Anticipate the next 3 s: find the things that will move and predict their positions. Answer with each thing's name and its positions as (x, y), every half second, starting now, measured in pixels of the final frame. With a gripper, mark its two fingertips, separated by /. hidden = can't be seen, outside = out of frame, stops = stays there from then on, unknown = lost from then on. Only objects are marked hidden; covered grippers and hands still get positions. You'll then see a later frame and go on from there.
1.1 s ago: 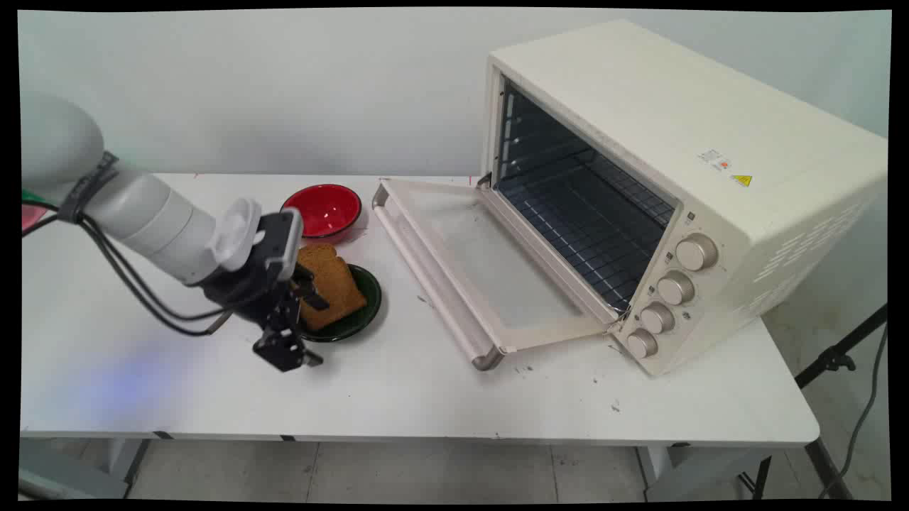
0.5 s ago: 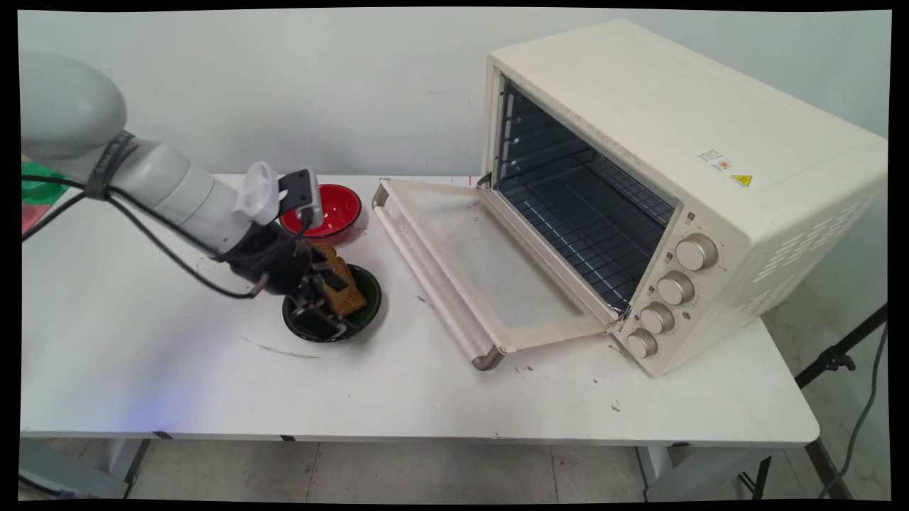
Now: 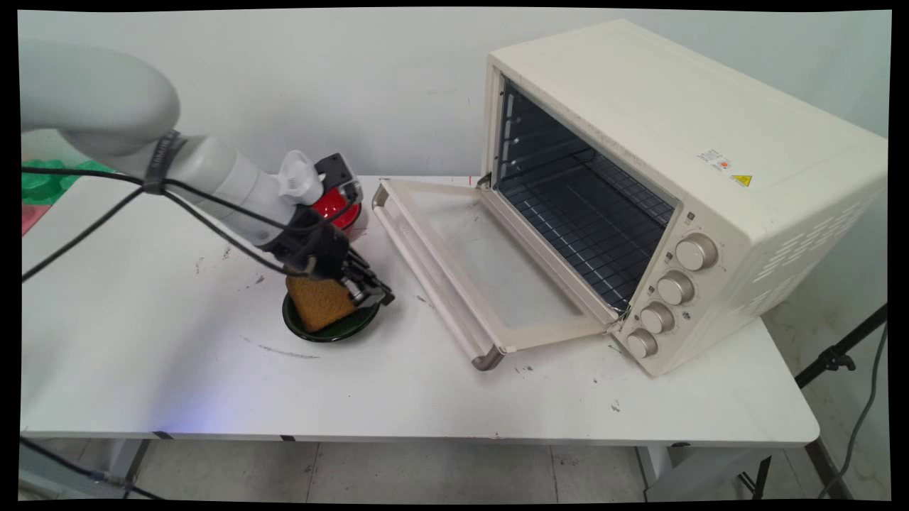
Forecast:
glass oven door with handle: (493, 265) (495, 265) (504, 257) (519, 240) (532, 226) (548, 211) (561, 200)
black robot gripper: (389, 301)/(388, 291) (413, 295)/(417, 288) (437, 286)/(441, 279) (457, 264)/(461, 257) (466, 236)/(470, 229) (478, 204)/(482, 197) (486, 186)/(490, 177)

